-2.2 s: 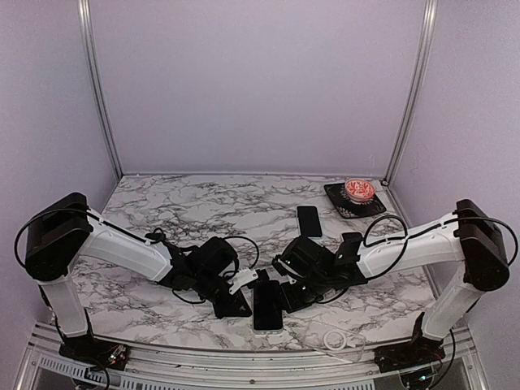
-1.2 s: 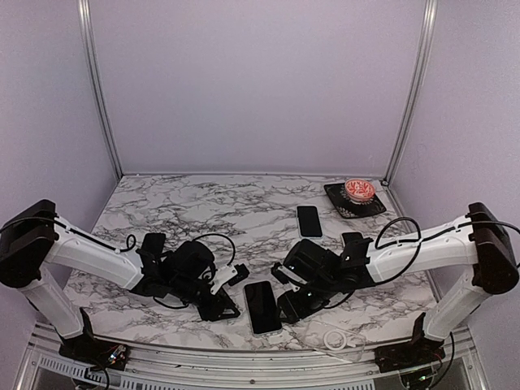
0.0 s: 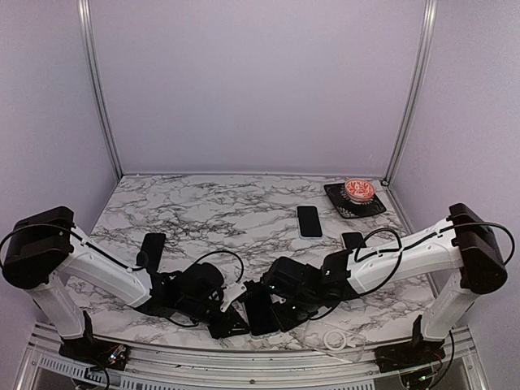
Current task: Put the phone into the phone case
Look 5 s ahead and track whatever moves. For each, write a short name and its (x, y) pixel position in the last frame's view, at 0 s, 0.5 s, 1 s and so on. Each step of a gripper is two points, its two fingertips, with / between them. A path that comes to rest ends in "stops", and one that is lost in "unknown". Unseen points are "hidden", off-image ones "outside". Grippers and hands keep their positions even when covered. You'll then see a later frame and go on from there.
robot's left gripper: (246, 327)/(249, 332) (243, 310)/(249, 319) (224, 283)/(246, 283) (226, 296)/(239, 296) (225, 295)/(239, 294) (236, 297)/(248, 295) (238, 297)/(244, 296) (235, 297)/(244, 296) (199, 257)/(227, 256) (203, 253)/(231, 255) (201, 251)/(230, 253)
robot's right gripper: (273, 326)/(278, 324) (267, 311)/(280, 305) (270, 277)/(280, 272) (273, 292)/(277, 290) (275, 288)/(280, 286) (267, 296)/(271, 293) (264, 296)/(265, 296) (257, 311)/(284, 294) (243, 316)/(275, 301) (246, 323)/(279, 308) (246, 326)/(275, 312)

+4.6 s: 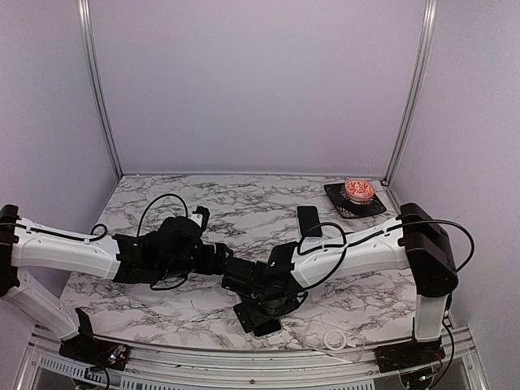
black phone in clear case: (258, 310) (258, 310) (258, 310) (263, 308) (269, 300) (269, 296) (267, 296) (267, 296) stops
robot's left gripper: (203, 251)/(232, 253) (201, 250)/(229, 252) (200, 251)/(228, 253) (203, 260)/(230, 262) (222, 268)/(246, 265) (229, 274)/(250, 267) (223, 270)/(245, 265) (221, 270)/(244, 266) (223, 269)/(246, 265) (232, 279)/(251, 272) (245, 285)/(255, 278)
robot's right gripper: (247, 324)/(280, 309) (244, 326)/(275, 311) (246, 324)/(272, 312) (252, 320)/(278, 307) (259, 311)/(283, 299) (257, 306)/(281, 293) (255, 314)/(284, 295) (260, 312)/(281, 297) (260, 311)/(281, 296) (260, 307)/(281, 294) (259, 305)/(280, 294)

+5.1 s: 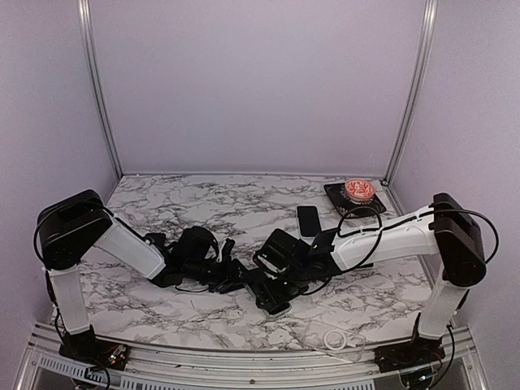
black phone in clear case: (266, 292) (271, 289) (275, 291) (277, 295) (278, 295) (277, 297) (277, 298) (278, 298) (280, 297) (282, 297) (285, 294)
robot's left gripper: (247, 284)/(255, 279) (255, 274)/(257, 272) (268, 274)/(271, 278) (272, 280)/(274, 284) (272, 279)/(274, 285) (269, 282)/(273, 293) (257, 282)/(260, 304) (266, 285)/(267, 292) (270, 284)/(271, 288) (274, 280)/(276, 287) (275, 281)/(278, 294)
robot's right gripper: (259, 304)/(280, 293) (259, 301)/(284, 289) (299, 267)/(314, 245) (289, 283)/(295, 261) (287, 293)/(288, 283) (286, 293)/(286, 291) (286, 295)/(286, 292) (286, 295)/(286, 293) (285, 296)/(284, 286) (279, 296)/(279, 286) (281, 295)/(281, 292)

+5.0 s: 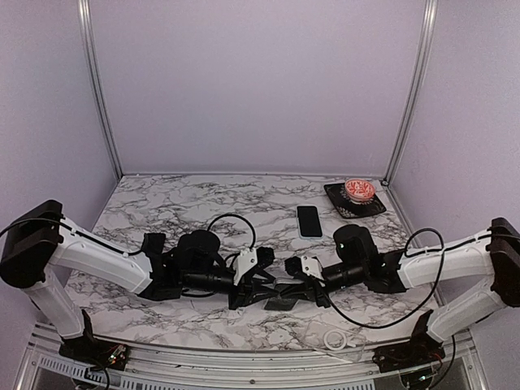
black phone in clear case: (285, 294) (286, 279) (285, 280) (283, 281) (281, 271) (279, 250) (286, 217) (270, 222) (260, 227) (264, 229) (265, 230)
robot's left gripper: (275, 281)/(278, 294) (269, 275)/(273, 300) (280, 285)/(280, 288) (276, 288)/(277, 291) (279, 279)/(279, 282) (279, 271)/(279, 273) (224, 230)/(258, 240) (191, 221)/(227, 227) (177, 230)/(212, 235) (174, 233)/(209, 238) (168, 234)/(203, 237)
robot's right gripper: (281, 295)/(281, 292) (285, 280)/(284, 276) (282, 279)/(281, 272) (280, 270)/(279, 266) (287, 270)/(285, 240) (285, 261)/(284, 259) (290, 220)/(292, 220) (268, 219)/(270, 220) (266, 228)/(270, 230) (273, 226)/(280, 228) (283, 265)/(308, 251)

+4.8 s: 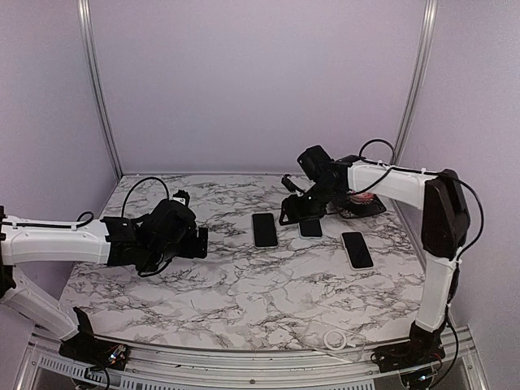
clear case with white ring: (334, 340) (334, 340) (334, 340) (334, 340) (302, 309) (260, 270) (239, 241) (235, 229) (208, 212) (204, 203) (204, 198)
robot's left gripper: (172, 233)/(207, 237) (171, 237)/(205, 240) (179, 240)/(214, 245) (180, 241)/(215, 246) (192, 242)/(224, 249) (212, 236)/(237, 245) (219, 233)/(232, 235) (230, 226)/(231, 226) (195, 207)/(196, 206) (188, 199)/(189, 197) (186, 196)/(187, 194)
robot's right gripper: (280, 224)/(297, 221) (304, 333)/(327, 306) (315, 350)/(336, 323) (319, 349)/(338, 324) (301, 344)/(314, 322) (252, 295)/(262, 268) (234, 253)/(246, 222) (233, 248)/(246, 217) (234, 255)/(255, 218) (202, 229)/(219, 202) (203, 203)/(210, 193)

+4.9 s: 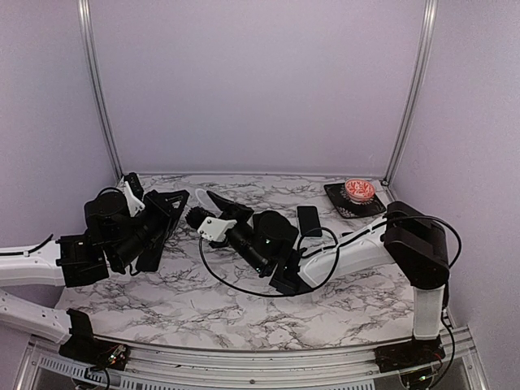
clear case with white ring: (204, 200) (204, 188) (242, 158) (245, 179) (242, 190) (236, 194) (236, 188) (273, 264) (284, 294) stops
robot's left gripper: (186, 196)/(187, 194) (170, 198)/(187, 177) (176, 199)/(207, 204) (197, 203)/(212, 228) (229, 211)/(236, 226) (233, 214)/(235, 216) (221, 204)/(232, 219) (158, 227)/(190, 225) (146, 248)/(177, 244) (132, 252)/(161, 249) (137, 252)/(166, 252)
robot's right gripper: (202, 205)/(211, 193) (214, 189)/(216, 187) (247, 157)/(249, 156) (252, 178)/(252, 176) (245, 187)/(245, 185) (241, 206)/(240, 186) (244, 197)/(245, 196) (283, 275)/(285, 275) (288, 298)/(294, 301) (285, 265)/(312, 266) (290, 269)/(317, 265)

